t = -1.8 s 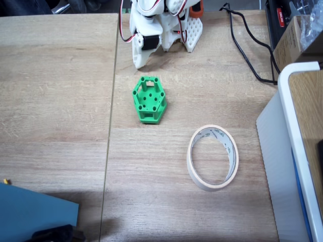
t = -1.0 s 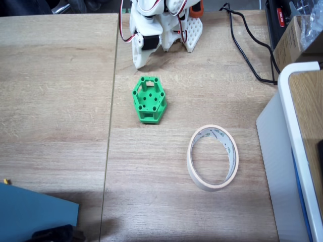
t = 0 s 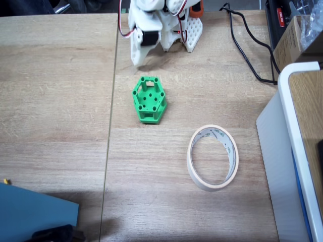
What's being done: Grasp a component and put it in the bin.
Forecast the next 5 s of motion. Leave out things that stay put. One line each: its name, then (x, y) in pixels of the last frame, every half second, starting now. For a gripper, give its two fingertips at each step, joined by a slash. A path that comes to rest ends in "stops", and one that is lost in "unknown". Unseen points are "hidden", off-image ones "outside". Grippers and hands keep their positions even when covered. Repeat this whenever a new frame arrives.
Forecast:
gripper: (133, 64)/(133, 64) (112, 45)/(113, 45) (125, 64)/(128, 66) (129, 73)/(139, 79) (136, 76)/(145, 83) (141, 80)/(151, 86) (143, 82)/(153, 87) (134, 93)/(144, 98) (118, 94)/(128, 100) (126, 83)/(136, 90) (130, 85)/(139, 91)

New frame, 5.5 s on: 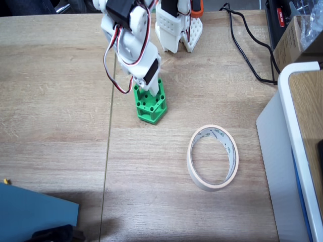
green hexagonal plastic component: (151, 99) (151, 98) (150, 102) (161, 117) (180, 137) (200, 152) (214, 148) (215, 150) (214, 155) stops
gripper: (142, 91)/(152, 96) (142, 91)/(143, 91) (131, 94)/(131, 94) (161, 104)/(161, 104) (195, 125)/(195, 125) (200, 135)/(200, 135) (222, 129)/(222, 129) (219, 130)/(220, 130) (219, 131)/(228, 131) (216, 131)/(224, 131) (150, 120)/(150, 120)

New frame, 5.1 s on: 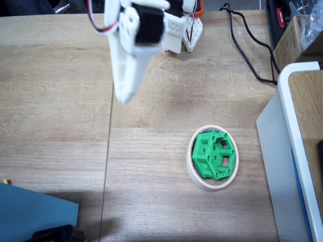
gripper: (135, 113)/(135, 113) (116, 77)/(116, 77) (127, 81)/(127, 81) (127, 79)/(127, 79) (137, 74)/(137, 74) (140, 73)/(140, 73) stops

